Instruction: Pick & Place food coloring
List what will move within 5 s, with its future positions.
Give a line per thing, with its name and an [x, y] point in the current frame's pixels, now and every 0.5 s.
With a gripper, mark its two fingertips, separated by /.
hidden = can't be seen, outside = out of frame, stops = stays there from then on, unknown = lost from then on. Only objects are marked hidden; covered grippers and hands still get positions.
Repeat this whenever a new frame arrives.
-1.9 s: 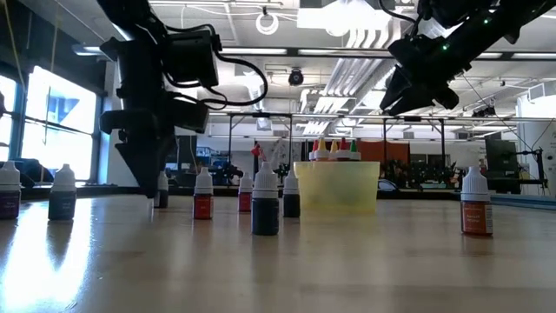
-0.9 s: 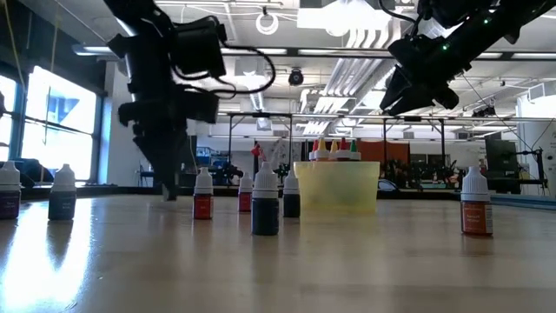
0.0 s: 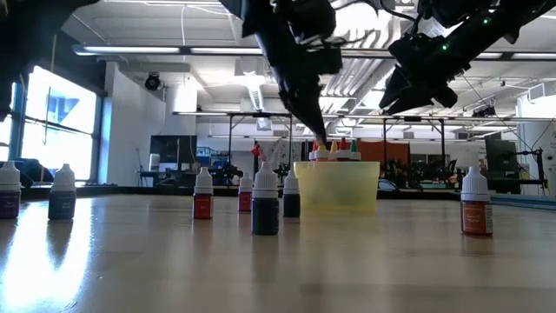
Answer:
dark green dropper bottle: [320, 136] [328, 167] hidden hidden hidden hidden hidden hidden hidden hidden hidden
robot's left gripper: [322, 136]/[323, 136] [326, 180]/[327, 181] [323, 183]/[324, 184] [315, 156]/[315, 155] [255, 73]/[253, 69] [194, 42]/[188, 33] [161, 132]/[156, 128] [161, 137]/[157, 133] [162, 137]/[158, 133] stops
robot's right gripper: [380, 107]/[387, 112] [382, 107]/[389, 112] [381, 107]/[389, 112] [381, 106]/[388, 111] [364, 74]/[365, 83] [327, 60]/[324, 72] [299, 119]/[299, 128] [294, 169]/[293, 174] [297, 195]/[298, 199] [284, 193]/[286, 197] [290, 194]/[291, 197]

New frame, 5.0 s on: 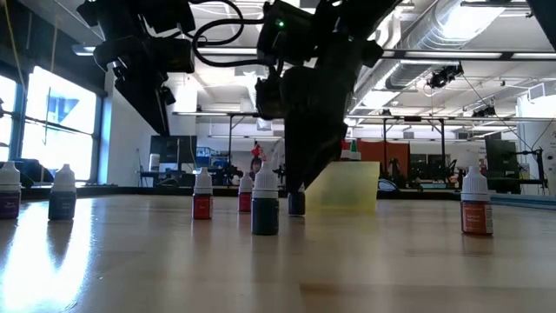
black dropper bottle: [296, 193] [327, 119] hidden hidden hidden hidden hidden hidden hidden hidden hidden
robot's left gripper: [166, 135]/[161, 131] [166, 135]/[162, 131] [166, 135]/[162, 131] [170, 134]/[166, 130] [171, 133]/[167, 129] [174, 132]/[170, 128] [177, 128]/[173, 123] stops
robot's right gripper: [290, 193]/[292, 196] [324, 123]/[326, 125] [341, 169]/[343, 170] [347, 185]/[348, 185] [363, 151]/[363, 154] [413, 77]/[395, 90] [464, 138]/[438, 147] [477, 176]/[449, 181] [472, 187]/[453, 190] [474, 187]/[456, 190] [507, 220]/[483, 218]

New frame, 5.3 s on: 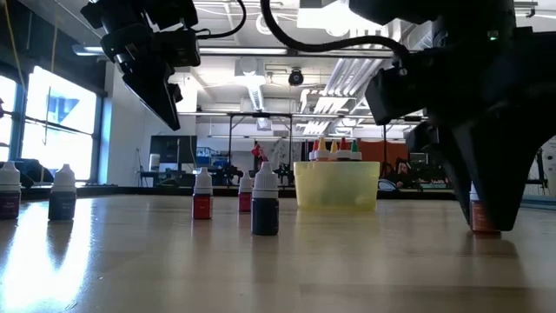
orange dropper bottle: [485, 203] [485, 202] [448, 190] [368, 157] hidden hidden hidden hidden hidden hidden hidden
robot's left gripper: [177, 128]/[172, 123] [177, 128]/[172, 123] [177, 128]/[172, 123] [176, 128]/[172, 123] [177, 128]/[172, 123] [177, 128]/[172, 123] [177, 128]/[172, 123] [176, 128]/[172, 123] [93, 136]/[87, 126] [21, 147]/[3, 140] [12, 178]/outside
robot's right gripper: [498, 230]/[476, 227] [491, 228]/[473, 226] [452, 216]/[443, 215] [352, 148]/[350, 147] [346, 178]/[345, 178] [348, 188]/[346, 187] [352, 190]/[348, 187] [314, 125]/[310, 129] [291, 143]/[285, 146] [303, 170]/[299, 166] [301, 169]/[297, 165]

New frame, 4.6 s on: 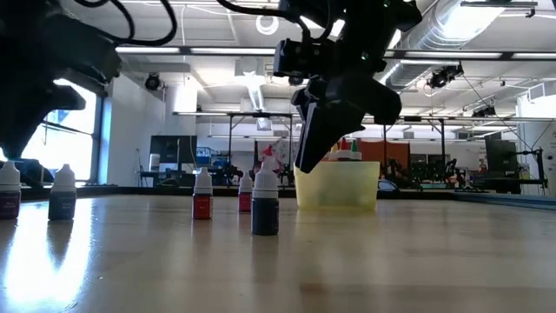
purple dropper bottle: [7, 192] [7, 192] [6, 192] [3, 191] [35, 170] [194, 94] [275, 133] hidden hidden hidden hidden
yellow plastic tub: [336, 186] [336, 186] [336, 186] [336, 186] [336, 186] [336, 186] [336, 186] [328, 186] [322, 185] stops
robot's left gripper: [9, 155]/outside [17, 180]/outside [5, 194]/outside outside [9, 189]/outside [198, 96]/[194, 96] [272, 149]/[270, 150] [308, 171]/[305, 173] [304, 182]/[301, 185] [311, 180]/[307, 184] [308, 172]/[300, 181]
robot's right gripper: [303, 170]/[299, 166] [300, 168]/[296, 164] [300, 168]/[295, 164] [301, 168]/[296, 164] [333, 101]/[331, 102] [361, 67]/[365, 67] [451, 144]/[453, 145] [446, 145]/[449, 147] [446, 143]/[448, 146] stops

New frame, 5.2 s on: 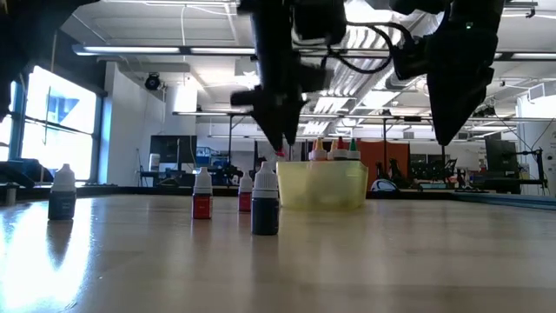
robot's left gripper: [292, 144]/[279, 151] [266, 141]/[264, 136] [244, 188]/[242, 188] [246, 204]/[244, 205] [245, 196]/[244, 197] [314, 124]/[314, 125] [312, 169]/[311, 171] [303, 164]/[300, 166] [258, 66]/[259, 61] [188, 79]/[183, 71] [132, 162]/[122, 159]
robot's right gripper: [439, 142]/[441, 145] [431, 139]/[432, 143] [425, 137]/[427, 141] [424, 136]/[425, 141] [424, 136]/[425, 141] [422, 135]/[424, 139] [428, 137]/[430, 142] [413, 133]/[415, 138] [340, 94]/[341, 101] [300, 110]/[297, 118] [273, 140]/[268, 147]

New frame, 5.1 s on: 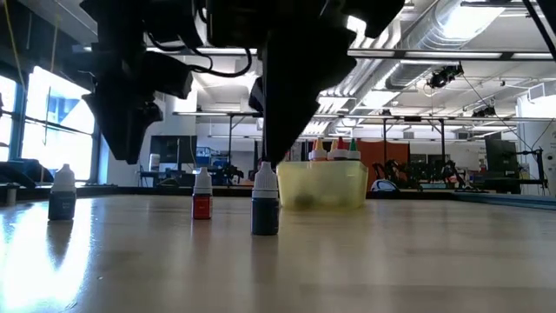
dark blue dropper bottle: [265, 201] [263, 200] [252, 199] [244, 199] [236, 198] [227, 197] [263, 178] [310, 153] hidden hidden hidden
robot's left gripper: [131, 162]/[120, 158] [123, 159]/[108, 154] [122, 159]/[107, 154] [122, 159]/[107, 154] [122, 159]/[107, 154] [122, 159]/[107, 154] [125, 159]/[111, 154] [141, 157]/[128, 152] [144, 156]/[131, 151] [130, 156]/[117, 151] [102, 153]/[85, 153]
robot's right gripper: [272, 157]/[267, 163] [259, 196]/[258, 199] [272, 229]/[270, 229] [266, 227]/[262, 228] [228, 217]/[225, 217] [225, 216]/[224, 215] [281, 163]/[278, 163] [312, 161]/[311, 159] [319, 170]/[315, 165] [246, 130]/[244, 131] [197, 136]/[197, 146]

